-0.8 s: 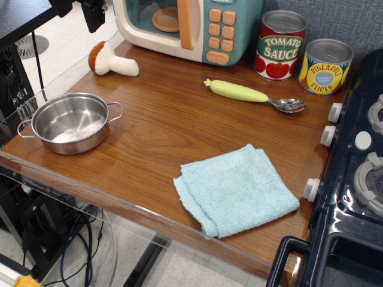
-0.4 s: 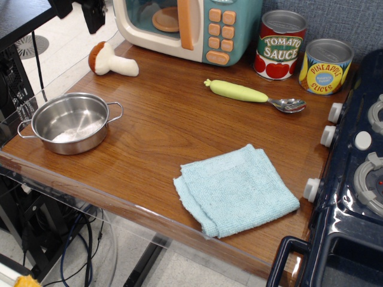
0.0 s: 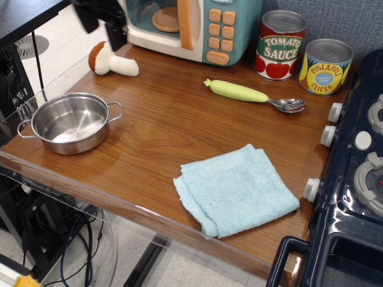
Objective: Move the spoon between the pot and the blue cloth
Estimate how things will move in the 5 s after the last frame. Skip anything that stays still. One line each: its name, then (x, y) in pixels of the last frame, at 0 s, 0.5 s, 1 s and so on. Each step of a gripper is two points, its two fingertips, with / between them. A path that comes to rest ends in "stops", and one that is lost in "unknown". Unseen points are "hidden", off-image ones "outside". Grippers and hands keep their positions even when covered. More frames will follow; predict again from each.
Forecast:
spoon with green handle: (255, 96) (255, 96) (255, 96) (255, 96) (255, 96) (255, 96) (254, 96) (249, 95) (221, 74) (181, 88) (157, 130)
black robot gripper: (90, 32)/(118, 50) (134, 48)/(158, 49) (178, 65)/(197, 48) (207, 79)/(225, 56) (221, 91)/(238, 71) (225, 99)/(240, 84) (228, 97)/(238, 87) (221, 95)/(231, 85) (188, 75)/(200, 64) (146, 87)/(159, 75) (123, 124)/(138, 112)

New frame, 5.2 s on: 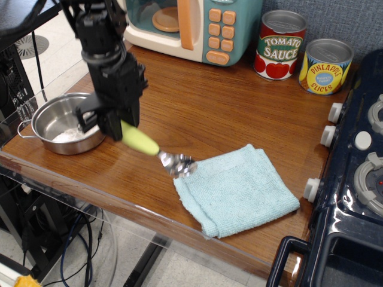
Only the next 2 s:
spoon with green handle: (150, 147) (152, 166) (150, 170) stops
black robot gripper: (117, 140)/(132, 127) (119, 160)/(135, 147) (118, 169)/(138, 152) (116, 152)/(141, 132) (113, 136)/(144, 112)

